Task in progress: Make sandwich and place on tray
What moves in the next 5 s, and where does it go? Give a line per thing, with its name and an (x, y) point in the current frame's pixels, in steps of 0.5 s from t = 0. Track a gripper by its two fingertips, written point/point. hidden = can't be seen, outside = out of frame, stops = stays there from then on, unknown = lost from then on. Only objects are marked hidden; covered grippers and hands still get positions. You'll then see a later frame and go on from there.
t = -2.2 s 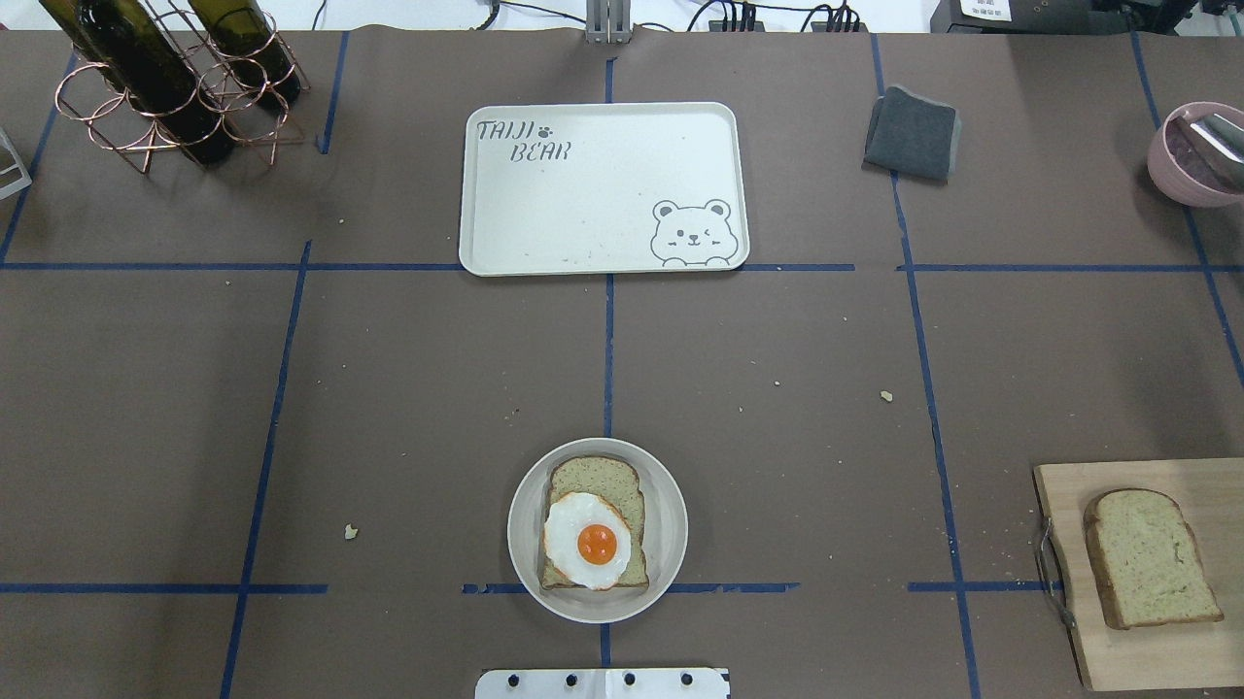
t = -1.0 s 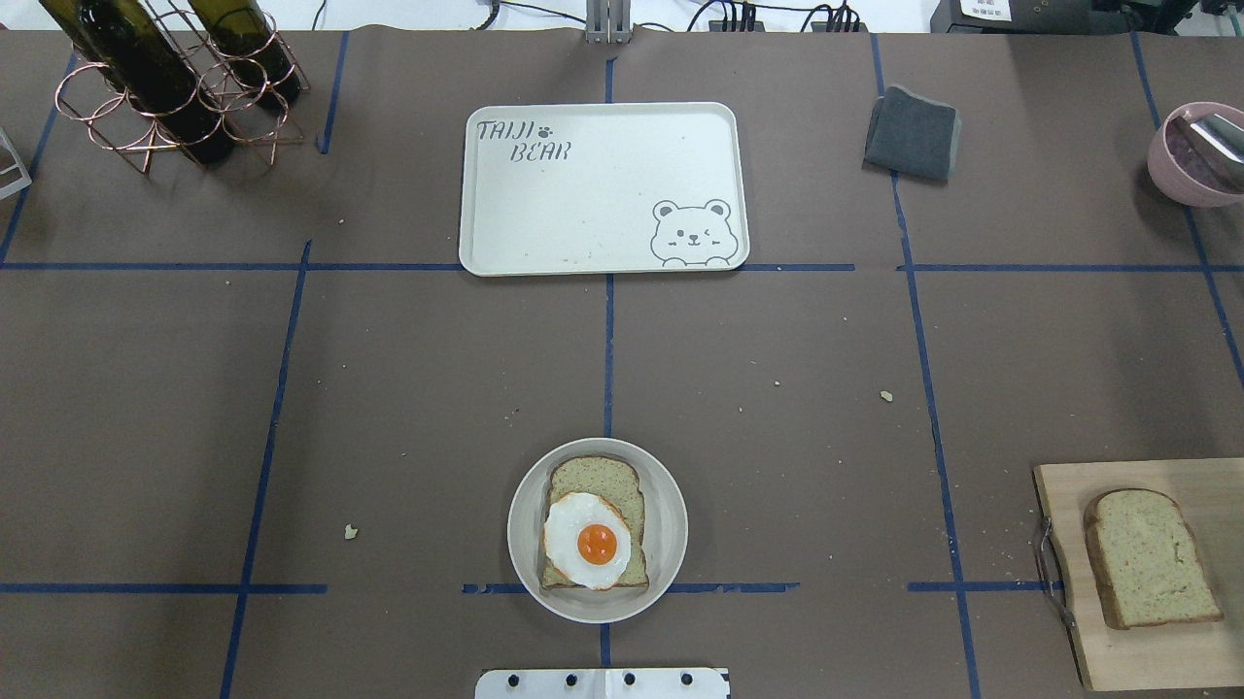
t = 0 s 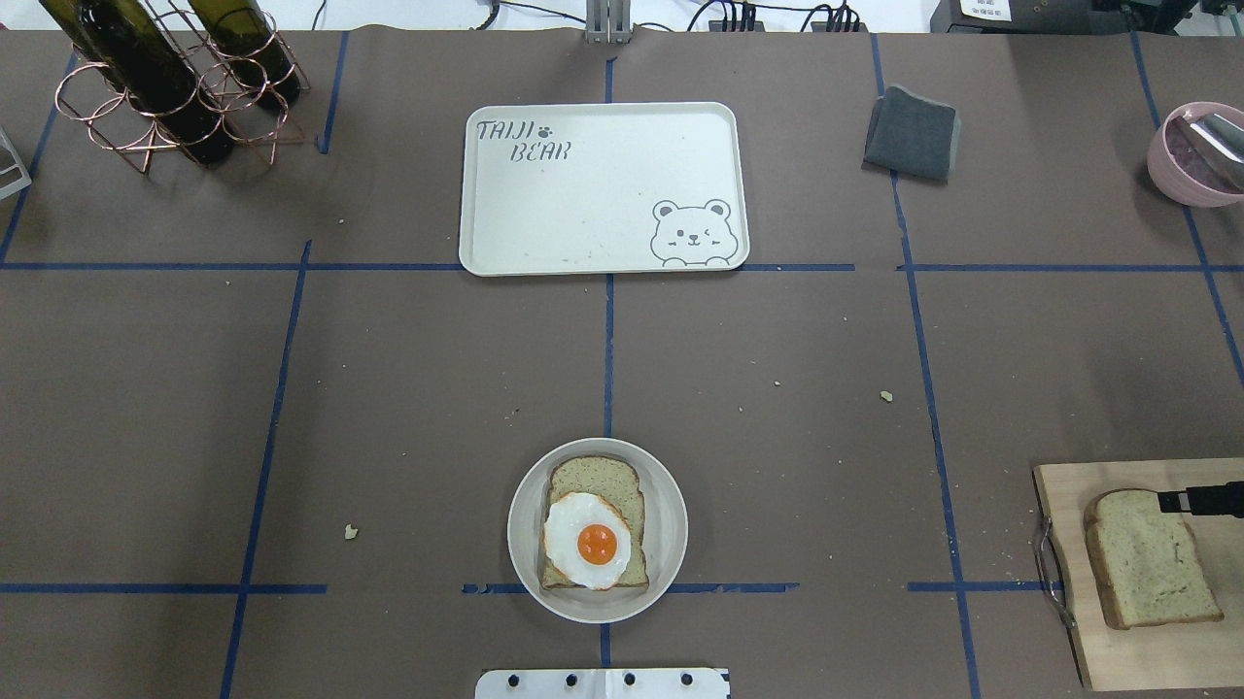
bread slice: (1151, 559) (1151, 559) (1149, 560) (1126, 558) (1076, 550) (962, 504) (768, 453) (663, 501) (592, 539) (590, 529) (589, 520)
robot's right gripper: (1162, 504)/(1207, 503) (1163, 521)/(1202, 520) (1161, 528)/(1179, 527) (1158, 530)/(1166, 529) (1115, 529)/(1120, 528) (988, 460)/(991, 460) (794, 424)/(797, 424) (655, 497)/(659, 497) (632, 508)/(637, 508) (622, 489)/(635, 489) (637, 443)/(692, 447)

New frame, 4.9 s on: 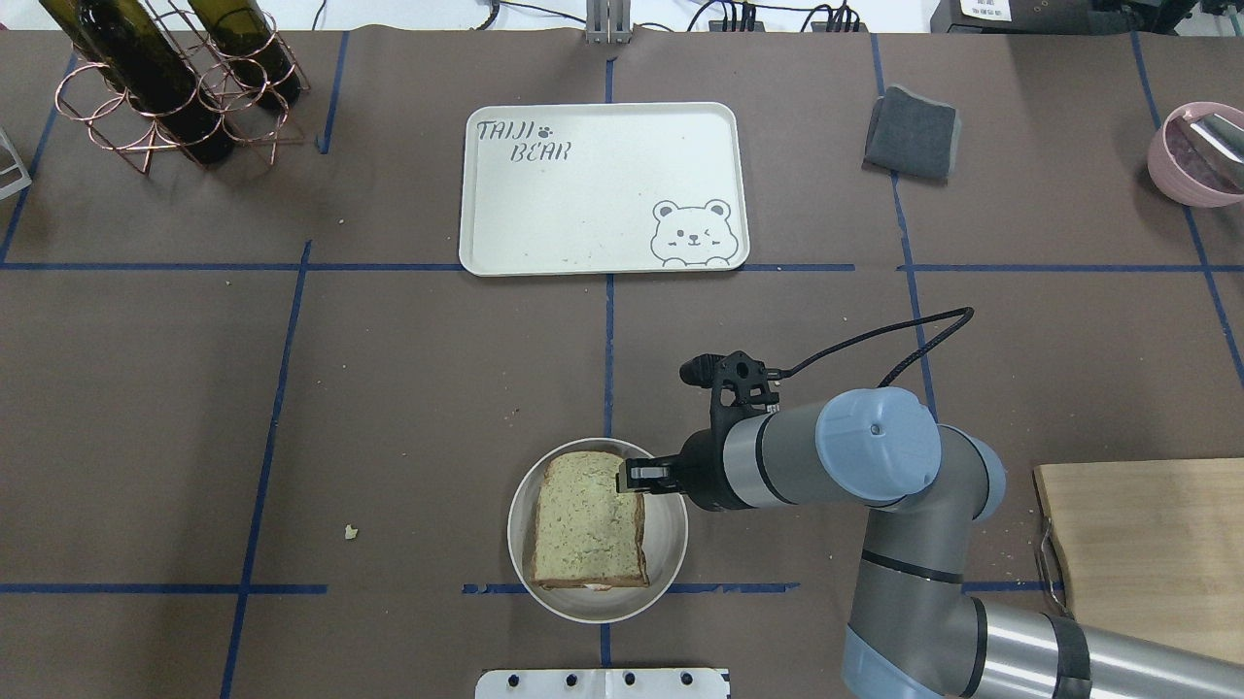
bread slice: (589, 520) (589, 520) (589, 520) (589, 520) (589, 520) (589, 520) (589, 520) (590, 518) (603, 495) (608, 409) (600, 267)
bread slice: (595, 524) (595, 524) (595, 524) (595, 524) (595, 524) (595, 524) (595, 524) (595, 523) (604, 512) (610, 429) (603, 292)
fried egg: (587, 540) (587, 540) (587, 540) (587, 540) (587, 540) (587, 540) (587, 540) (588, 538) (602, 522) (608, 438) (602, 297)
round white plate: (597, 530) (597, 530) (597, 530) (597, 530) (597, 530) (597, 530) (597, 530) (597, 529) (604, 517) (610, 432) (602, 290)
robot's left gripper: outside outside outside outside/(22, 290) (233, 369)/(293, 378) (407, 456)/(469, 447) (480, 492)/(522, 485) (493, 517)/(530, 511) (518, 515)/(520, 514) (520, 439)/(523, 439) (525, 250)/(527, 249)
robot's right gripper: (630, 456)/(677, 459) (714, 370)/(787, 373) (934, 292)/(1005, 277) (1237, 317)/outside outside outside outside stops

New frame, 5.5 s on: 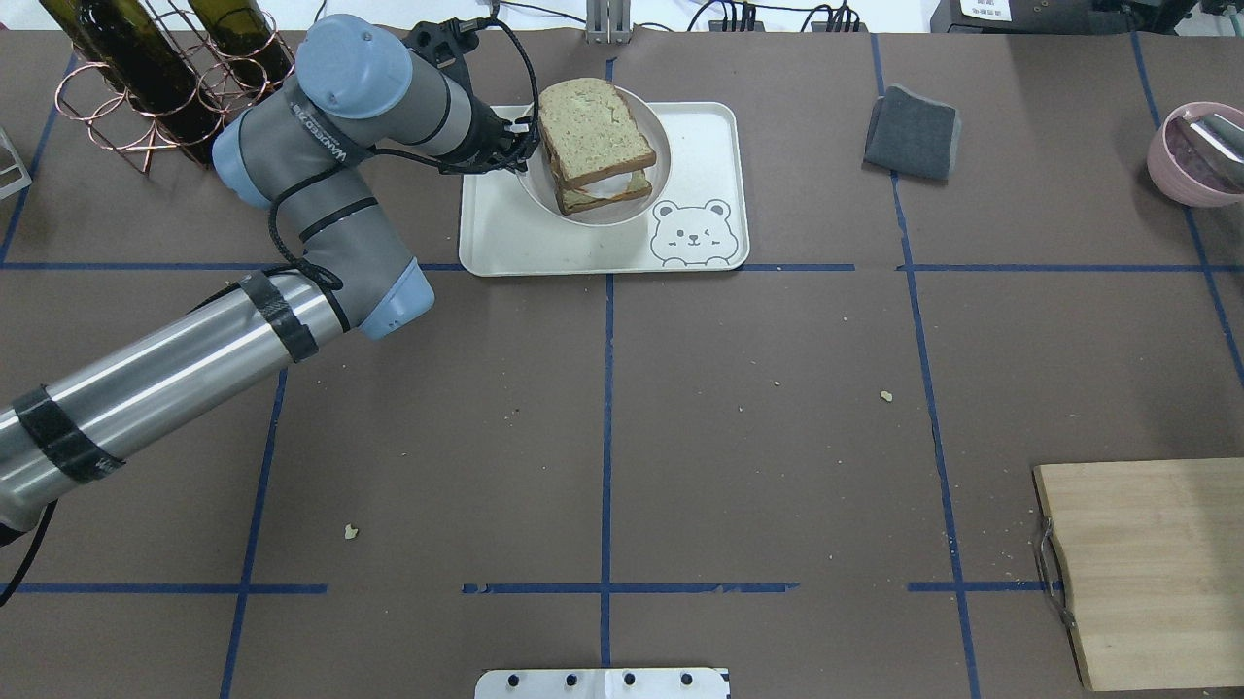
robot's left gripper: (516, 163)/(519, 162) (523, 165)/(526, 164) (500, 160)/(540, 153) (365, 147)/(435, 148) (75, 119)/(153, 152) outside outside outside stops

